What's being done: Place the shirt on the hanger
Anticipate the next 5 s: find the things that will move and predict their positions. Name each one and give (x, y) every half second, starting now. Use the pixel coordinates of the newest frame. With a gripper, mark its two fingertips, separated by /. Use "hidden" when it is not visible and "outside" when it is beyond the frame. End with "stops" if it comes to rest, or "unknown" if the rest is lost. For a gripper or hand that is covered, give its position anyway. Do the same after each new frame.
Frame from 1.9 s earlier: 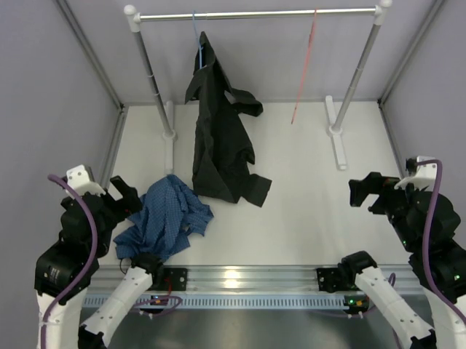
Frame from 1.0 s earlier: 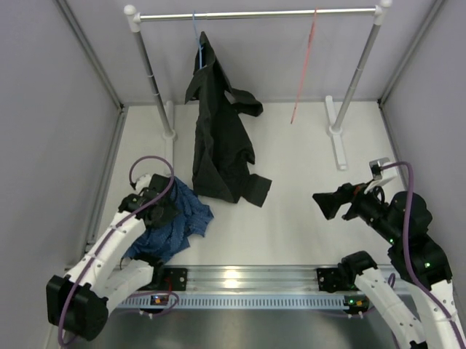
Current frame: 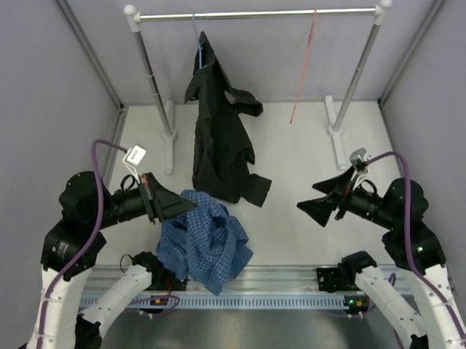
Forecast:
blue checked shirt: (203, 240) (213, 218) (212, 217) (262, 210) (314, 203) (355, 198) (339, 212) (320, 209) (316, 206) (304, 202) (288, 209)
robot's left gripper: (197, 202)/(197, 202) (210, 177)/(210, 177) (209, 178)/(209, 178) (209, 182)/(209, 182) (295, 211)/(295, 211) (348, 137)/(352, 138) (249, 151)/(277, 153) (244, 210)/(267, 223) (263, 214)/(286, 224) (253, 211)/(253, 211) (201, 173)/(201, 173)
robot's right gripper: (298, 202)/(313, 185) (282, 232)/(287, 216) (245, 245)/(252, 223) (238, 220)/(239, 219) (336, 208)/(336, 207) (385, 189)/(385, 188) (319, 174)/(320, 174) (284, 154)/(285, 154) (276, 149)/(277, 149) (289, 142)/(290, 142) (282, 155)/(282, 156)

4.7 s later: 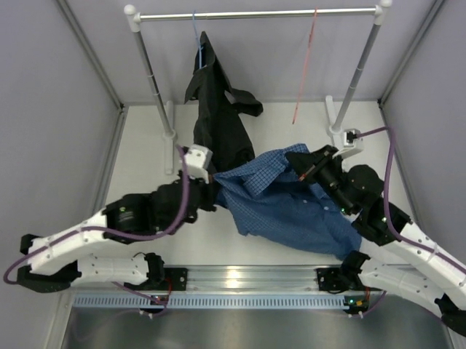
blue checked shirt: (291, 203) (284, 214) (277, 226) (276, 225) (275, 224) (274, 224) (272, 224) stops
robot's left gripper: (220, 184)/(220, 184) (200, 167)/(200, 167) (220, 220)/(220, 220) (226, 201)/(254, 211) (240, 202)/(259, 206) (250, 205)/(251, 205) (242, 194)/(242, 194) (242, 199)/(242, 199) (243, 208)/(243, 208) (242, 210)/(242, 210) (242, 211)/(242, 211)
robot's right gripper: (287, 152)/(288, 152) (289, 149)/(290, 149) (288, 185)/(289, 185) (282, 168)/(283, 169) (281, 167)/(282, 167) (280, 165)/(280, 166) (260, 166)/(284, 168) (287, 135)/(315, 125) (292, 88)/(305, 87) (305, 92)/(307, 92) (313, 90)/(314, 89)

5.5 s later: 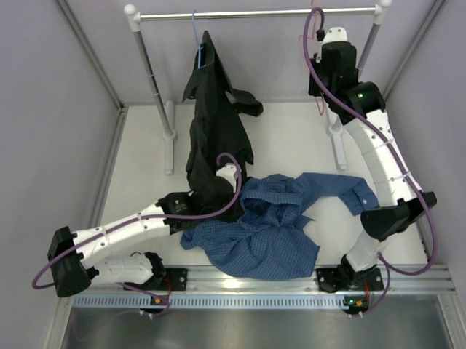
blue checked shirt: (270, 225) (270, 225) (267, 224) (264, 223) (263, 223) (259, 224) (251, 226) (241, 228) (238, 228) (237, 226) (236, 218)
pink wire hanger: (314, 58) (319, 53) (306, 147) (306, 193) (303, 200) (282, 203) (260, 199) (243, 195) (234, 192) (236, 189) (240, 191)
robot's left gripper: (242, 212)/(242, 212) (241, 210)/(241, 210) (236, 196)/(236, 196) (234, 180)/(234, 180) (240, 184)/(240, 184) (246, 203)/(246, 203) (218, 201)/(218, 201) (215, 198)/(215, 198) (223, 198)/(223, 198) (228, 193)/(234, 200) (202, 167)/(219, 198)
robot's right gripper: (315, 81)/(316, 80) (321, 70)/(322, 70) (322, 173)/(323, 172) (328, 217)/(329, 217) (322, 221)/(323, 220) (297, 221)/(298, 220) (279, 216)/(279, 215) (263, 204)/(263, 203) (253, 208)/(253, 207) (252, 204)/(253, 204) (257, 205)/(257, 204)

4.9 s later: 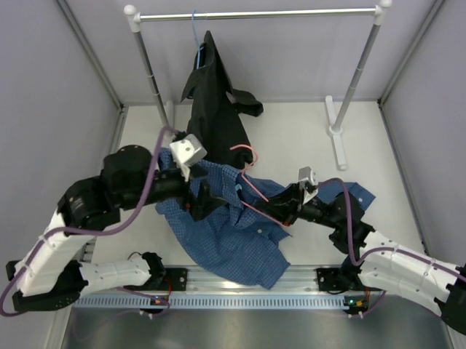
blue checked shirt: (235, 217) (239, 223) (240, 226) (241, 228) (238, 227) stops
pink wire hanger: (238, 189) (247, 198) (248, 212) (249, 212) (245, 204) (237, 193) (237, 180) (239, 176) (238, 174) (237, 175) (233, 190)
robot's left gripper: (208, 173)/(226, 200) (232, 164)/(238, 202) (244, 185)/(243, 217) (248, 206)/(248, 213) (244, 206)/(244, 208) (236, 187)/(236, 188) (236, 174)/(236, 175) (237, 172)/(238, 173) (237, 170)/(238, 171) (235, 169)/(236, 170) (228, 188)/(228, 189)
robot's right gripper: (255, 203)/(255, 203) (264, 216)/(264, 215) (269, 230)/(269, 229) (271, 230)/(270, 228) (274, 238)/(275, 208) (280, 216)/(286, 207) (276, 207)/(281, 203) (254, 216)/(258, 213) (248, 217)/(253, 212) (261, 202)/(261, 202) (294, 172)/(294, 172)

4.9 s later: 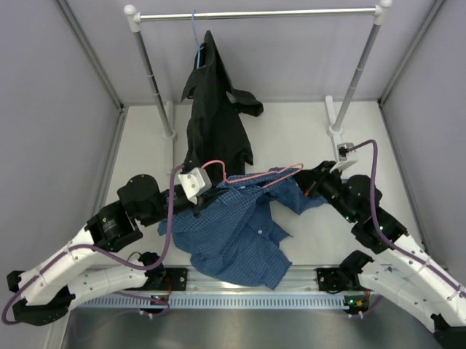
blue checked shirt: (237, 225) (239, 225) (241, 222) (243, 220) (244, 220) (249, 235) (252, 240) (264, 237) (277, 233) (271, 215) (275, 215)
pink wire hanger: (233, 190) (233, 192) (236, 189) (242, 178) (246, 176) (262, 210) (267, 220) (300, 212) (334, 203) (335, 181) (332, 179)
robot's left gripper: (227, 186)/(228, 187) (226, 190)/(226, 191) (224, 187)/(225, 188) (235, 174)/(236, 174) (246, 173)/(247, 174) (262, 207)/(262, 208) (266, 217)/(265, 218) (206, 186)/(218, 219) (220, 193)/(227, 204) (180, 172)/(180, 172) (183, 166)/(208, 181)
robot's right gripper: (293, 171)/(293, 171) (296, 171)/(296, 171) (298, 171)/(298, 171) (281, 194)/(282, 194) (279, 206)/(290, 198) (274, 200)/(282, 173) (256, 202)/(256, 201) (297, 186)/(297, 185) (325, 181)/(326, 180) (337, 160)/(338, 159) (325, 157)/(325, 156)

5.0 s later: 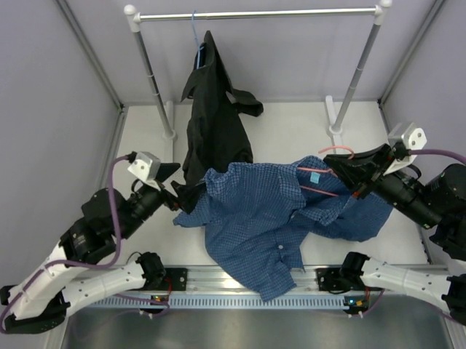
blue checked shirt: (275, 214) (270, 223) (268, 227) (265, 233) (262, 236) (262, 238) (283, 225) (345, 188) (327, 181) (311, 180) (298, 195)
pink wire hanger: (331, 179) (317, 183) (311, 191) (302, 201) (296, 212) (297, 215) (331, 198) (424, 158) (355, 112) (339, 118) (315, 110)
robot's left gripper: (181, 164)/(207, 181) (271, 154)/(280, 188) (279, 195)/(279, 197) (273, 202)/(273, 203) (269, 211)/(269, 212) (269, 214)/(269, 215) (263, 184)/(261, 220) (108, 138)/(138, 161) (145, 151)/(177, 163) (162, 157)/(194, 169) (167, 160)/(198, 172)
robot's right gripper: (325, 157)/(325, 156) (305, 163)/(306, 162) (299, 171)/(300, 170) (308, 193)/(322, 166) (329, 231)/(336, 202) (311, 224)/(311, 220) (314, 213)/(315, 211) (433, 174)/(435, 172) (354, 142)/(356, 141) (359, 138)/(360, 137) (328, 119)/(329, 119)

